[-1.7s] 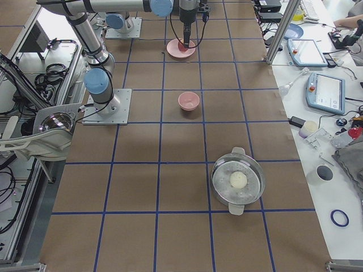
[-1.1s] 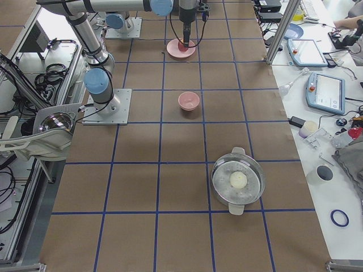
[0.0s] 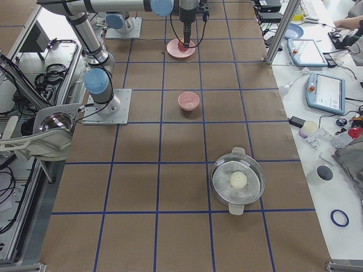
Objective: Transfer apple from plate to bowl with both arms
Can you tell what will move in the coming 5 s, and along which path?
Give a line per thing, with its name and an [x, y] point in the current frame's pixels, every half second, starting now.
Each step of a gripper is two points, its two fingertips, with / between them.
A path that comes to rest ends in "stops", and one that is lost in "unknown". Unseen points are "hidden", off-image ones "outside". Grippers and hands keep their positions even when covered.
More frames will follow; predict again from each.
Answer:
red apple: [183, 46] [183, 46] [183, 46] [183, 46] [183, 46] hidden hidden hidden hidden [192, 26] [191, 27]
small pink bowl: [189, 101] [189, 101] [189, 101] [189, 101] [189, 101] [189, 101] [189, 101] [189, 101] [189, 101] [189, 97] [188, 90]
robot's left gripper: outside [191, 10]/[193, 17] [186, 27]/[187, 35] [184, 36]/[185, 43] [182, 41]/[183, 48] [183, 43]/[184, 49] [188, 40]/[188, 46] [194, 33]/[195, 39] [193, 25]/[194, 32] [192, 24]/[193, 31] [190, 26]/[191, 33]
robot's right gripper: [187, 37]/[187, 48] [187, 38]/[187, 48] [189, 38]/[188, 48] [191, 37]/[191, 48] [192, 38]/[192, 49] [199, 51]/[199, 63] [196, 82]/[198, 96] [190, 93]/[193, 107] [189, 103]/[192, 116] [188, 108]/[189, 117] [188, 110]/[188, 111]

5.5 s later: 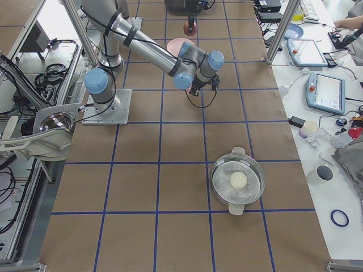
red apple: [190, 28] hidden hidden hidden hidden hidden [187, 66] stops
small pink bowl: [188, 82] [188, 78] [187, 74] [187, 70] stops
robot's left gripper: [189, 26]/[190, 33] [189, 25]/[190, 32] [189, 26]/[190, 33] [187, 32]/[188, 40] [187, 48]/[188, 56] [186, 61]/[188, 69] [186, 62]/[188, 71] [187, 54]/[188, 63] [185, 30]/[184, 38] [180, 12]/[179, 21] outside/[188, 0]
robot's right gripper: [191, 92]/[190, 93] [188, 76]/[188, 77] [185, 77]/[185, 79] [190, 72]/[189, 83] [196, 75]/[196, 88] [196, 65]/[196, 78] [200, 54]/[201, 66] [200, 47]/[198, 59] [199, 42]/[197, 54] [196, 39]/[195, 51] [196, 39]/[195, 50]

